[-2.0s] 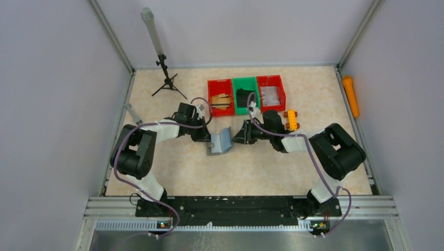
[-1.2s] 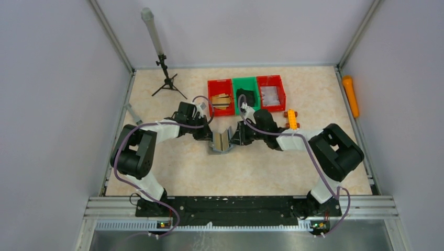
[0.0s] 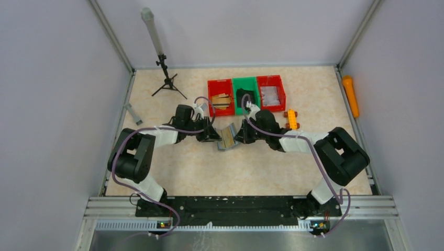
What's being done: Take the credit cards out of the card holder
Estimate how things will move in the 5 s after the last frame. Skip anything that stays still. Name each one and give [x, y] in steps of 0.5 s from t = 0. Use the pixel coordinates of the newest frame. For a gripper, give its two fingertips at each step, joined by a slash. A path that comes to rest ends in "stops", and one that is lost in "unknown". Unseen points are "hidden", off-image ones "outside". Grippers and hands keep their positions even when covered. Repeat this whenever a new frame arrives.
robot's right gripper: [234, 138]/[234, 138] [232, 140]/[233, 140] [230, 141]/[232, 140] [229, 140]/[231, 140] [228, 142]/[235, 139] [235, 140]/[236, 140] [236, 140]/[236, 140] [235, 140]/[235, 140] [240, 134]/[250, 134] [239, 133]/[244, 130] [228, 140]/[232, 138]

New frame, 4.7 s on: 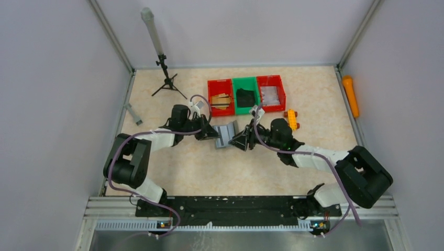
grey-blue card holder: [226, 135] [228, 133] [230, 132] [232, 131] [233, 131] [234, 132] [237, 134] [237, 136] [236, 136] stops
robot's left gripper: [220, 136]/[220, 136] [221, 135]/[221, 134] [223, 133]/[224, 133] [222, 133]/[223, 133] [223, 132]/[223, 132] [224, 133]/[224, 133] [228, 135]/[228, 135] stops
robot's right gripper: [229, 141]/[232, 138] [232, 137]/[236, 135] [232, 135]/[235, 134] [230, 134]/[233, 132] [232, 134]/[232, 133] [233, 134]/[233, 134] [234, 137]/[235, 137] [236, 138]/[236, 138] [235, 138]/[235, 138] [238, 136]/[238, 136] [236, 134]/[239, 134]

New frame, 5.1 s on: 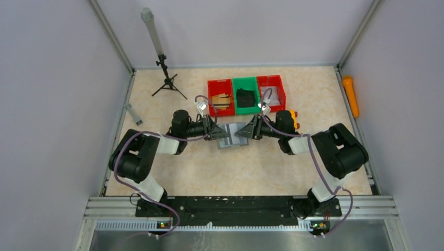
silver card with black stripe: [230, 135] [233, 134] [243, 129] [258, 121] [274, 109] [276, 96] [272, 91] [268, 88] [268, 92] hidden [269, 94]
robot's left gripper: [229, 135]/[229, 134] [229, 135]/[230, 134] [227, 134]/[228, 134] [221, 137]/[222, 136] stops
robot's right gripper: [236, 133]/[238, 134] [236, 132]/[236, 132] [242, 130]/[242, 130] [254, 126]/[254, 126] [279, 110]/[279, 110] [281, 97]/[281, 97] [276, 88]/[276, 88] [272, 83]/[272, 83] [272, 85]/[272, 90] [261, 88]/[264, 91] [235, 122]/[244, 121]

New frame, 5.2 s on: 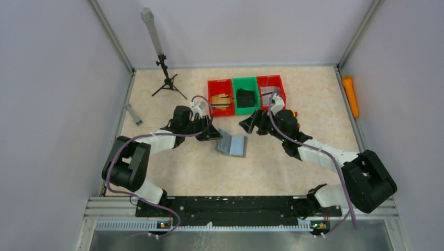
robot's right gripper: [240, 122]/[253, 122] [233, 137]/[244, 135] [231, 142]/[238, 141] [232, 142]/[237, 142] [226, 140]/[237, 139] [223, 143]/[234, 141] [224, 143]/[236, 141] [229, 139]/[241, 138] [235, 140]/[236, 140] [232, 141]/[233, 141] [232, 142]/[232, 142]

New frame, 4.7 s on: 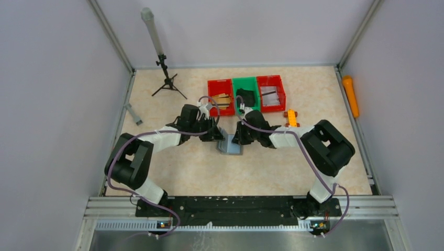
robot's left gripper: [222, 139]/[225, 139] [222, 139]/[226, 138] [224, 139]/[226, 139] [226, 139]/[228, 138] [224, 142]/[231, 141] stops
robot's right gripper: [232, 141]/[232, 141] [232, 142]/[232, 142] [231, 143]/[231, 143] [231, 143]/[231, 143] [231, 143]/[231, 143] [231, 143]/[231, 143] [231, 143]/[231, 143] [231, 144]/[231, 144] [232, 141]/[232, 141] [237, 140]/[241, 140] [234, 136]/[243, 136]

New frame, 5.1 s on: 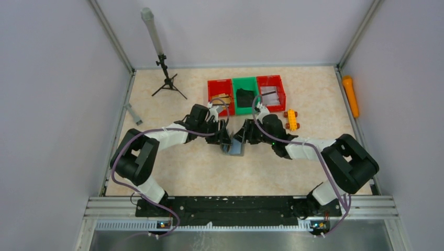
grey-blue card holder: [232, 144] [232, 144] [232, 144] [232, 144] [231, 144] [230, 142] [228, 138] [228, 131] stops
robot's left gripper: [225, 143]/[232, 143] [225, 144]/[232, 144] [225, 144]/[232, 143] [225, 144]/[232, 144] [225, 143]/[229, 143] [225, 144]/[227, 144] [223, 141]/[224, 140] [222, 133]/[223, 133] [221, 131]/[223, 131] [207, 132]/[214, 130] [225, 136]/[229, 137]

